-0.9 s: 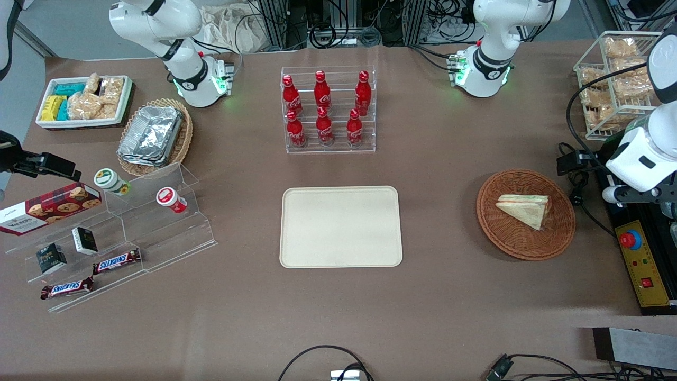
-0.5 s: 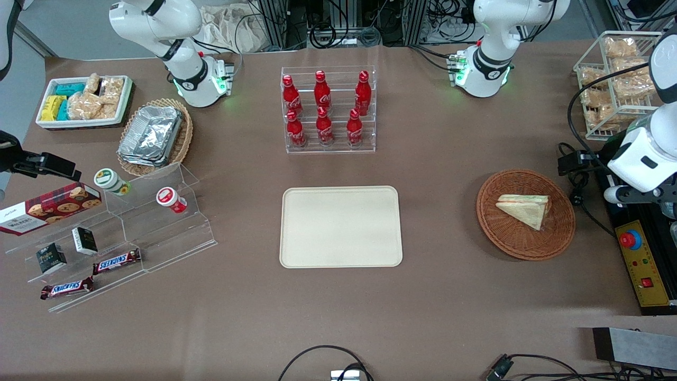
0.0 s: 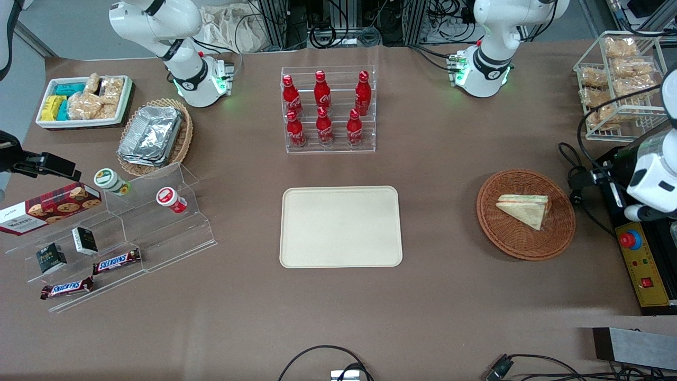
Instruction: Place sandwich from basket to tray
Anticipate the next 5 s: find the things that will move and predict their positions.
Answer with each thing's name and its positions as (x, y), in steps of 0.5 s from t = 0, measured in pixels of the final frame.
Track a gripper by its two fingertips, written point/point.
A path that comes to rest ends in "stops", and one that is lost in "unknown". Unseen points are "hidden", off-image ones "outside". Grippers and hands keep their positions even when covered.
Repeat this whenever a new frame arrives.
wrapped triangular sandwich: (526, 210) (526, 210) (526, 210) (526, 210) (526, 210) (524, 212) (533, 209) (511, 207) (436, 213) (406, 219) (387, 226)
gripper: (571, 183)/(609, 175) (556, 206)/(582, 187) (538, 211)/(556, 189) (537, 210)/(553, 188) (530, 213)/(544, 191) (522, 217)/(530, 204) (535, 211)/(541, 205) (536, 205)/(543, 201) (438, 210)/(445, 209) (384, 217)/(390, 217) (379, 226)/(388, 225)

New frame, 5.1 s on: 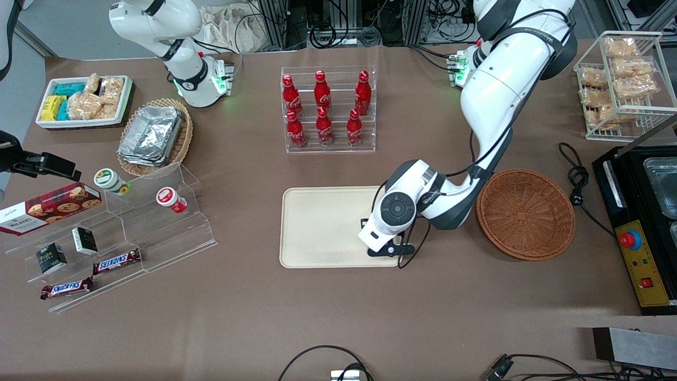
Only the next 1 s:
gripper: (376, 226)/(390, 225) (388, 238)/(420, 233) (453, 222)/(489, 219)

